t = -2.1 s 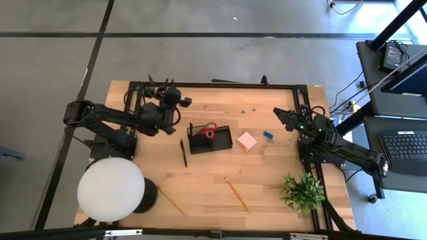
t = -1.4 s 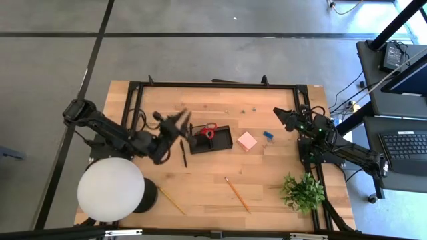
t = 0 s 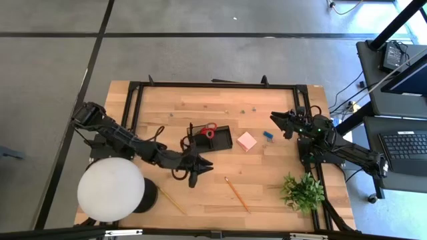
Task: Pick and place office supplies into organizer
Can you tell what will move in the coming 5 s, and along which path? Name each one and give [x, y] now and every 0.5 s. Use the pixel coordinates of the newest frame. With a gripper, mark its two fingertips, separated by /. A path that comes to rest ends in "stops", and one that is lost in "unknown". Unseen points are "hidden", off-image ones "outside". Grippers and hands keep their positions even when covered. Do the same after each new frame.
robot's left gripper: [213, 164]/[214, 167] [208, 163]/[208, 166] [189, 158]/[188, 161] [183, 151]/[180, 154] [184, 157]/[182, 158] [188, 156]/[184, 158] [188, 157]/[183, 160] [188, 158]/[183, 160] [184, 160]/[182, 161] [184, 159]/[182, 160] [195, 155]/[194, 156]

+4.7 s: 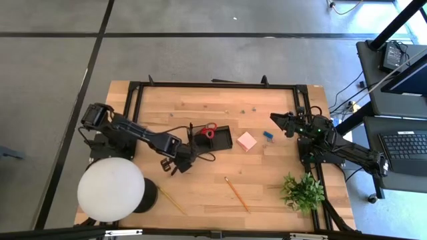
black pen: hidden hidden [196, 130] [198, 123] [199, 116] [201, 119] [204, 121] [205, 118] stops
robot's left gripper: [188, 159]/[187, 159] [202, 147]/[201, 149] [206, 117]/[206, 119] [202, 108]/[202, 110] [201, 108]/[201, 110] [198, 121]/[197, 123] [203, 127]/[203, 129] stops
robot's right gripper: [270, 117]/[271, 115] [270, 117]/[271, 115] [272, 121]/[271, 116] [256, 120]/[256, 115] [221, 132]/[220, 124] [211, 130]/[212, 128] [210, 120]/[211, 119] [210, 107]/[211, 108] [210, 104]/[210, 104] [207, 104]/[207, 105] [196, 106]/[196, 107]

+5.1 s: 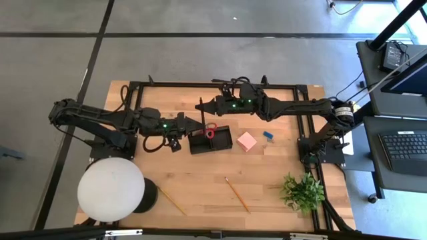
black pen: [203, 115] [203, 116] [202, 116] [199, 118] [195, 120] [192, 124] [191, 128] stops
robot's left gripper: [205, 127]/[204, 127] [205, 126]/[204, 127] [205, 126]/[204, 128] [195, 117]/[195, 124] [191, 108]/[192, 114] [190, 111]/[191, 117] stops
robot's right gripper: [196, 107]/[196, 107] [196, 107]/[196, 107] [196, 108]/[196, 108] [197, 101]/[197, 101] [192, 106]/[193, 104] [187, 118]/[187, 116] [186, 125]/[187, 123] [187, 126]/[188, 124] stops

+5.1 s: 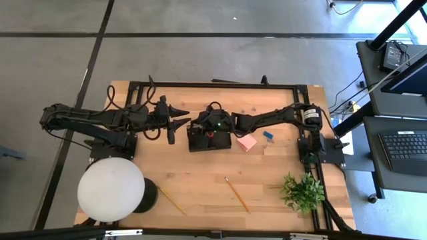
robot's right gripper: [188, 127]/[190, 121] [194, 136]/[195, 130] [223, 159]/[228, 154] [225, 177]/[229, 171] [222, 182]/[225, 177] [216, 186]/[219, 181] [222, 179]/[227, 174] [225, 182]/[229, 177] [225, 183]/[229, 178] [226, 181]/[229, 177] [228, 179]/[228, 178]

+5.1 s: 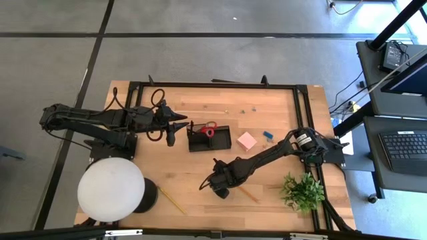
orange pencil: [242, 189] [242, 186] hidden hidden [184, 103] stops
robot's left gripper: [188, 118]/[189, 123] [187, 118]/[189, 123] [187, 119]/[188, 124] [183, 122]/[184, 127] [176, 120]/[177, 125] [176, 120]/[177, 125] [175, 118]/[177, 123] [174, 113]/[176, 118] [177, 103]/[180, 108] [188, 92]/[190, 98] [193, 89]/[194, 94]
robot's right gripper: [228, 179]/[228, 178] [226, 176]/[226, 176] [207, 130]/[207, 129] [204, 109]/[204, 109] [202, 111]/[202, 111] [211, 113]/[211, 113] [217, 102]/[217, 102] [229, 79]/[229, 78] [232, 65]/[235, 57] [237, 67]/[240, 60] [241, 72]/[243, 66]

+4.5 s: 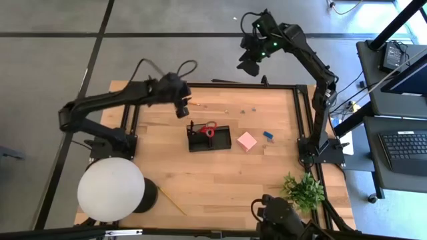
robot's left gripper: [188, 92]/[190, 98] [193, 89]/[194, 94] [193, 91]/[194, 96] [195, 97]/[195, 101] [196, 95]/[196, 100] [195, 93]/[195, 99] [200, 94]/[201, 101] [202, 99]/[202, 106] [198, 103]/[198, 109] stops
robot's right gripper: [237, 67]/[240, 60] [241, 72]/[243, 66] [260, 85]/[264, 80] [263, 90]/[266, 85] stops

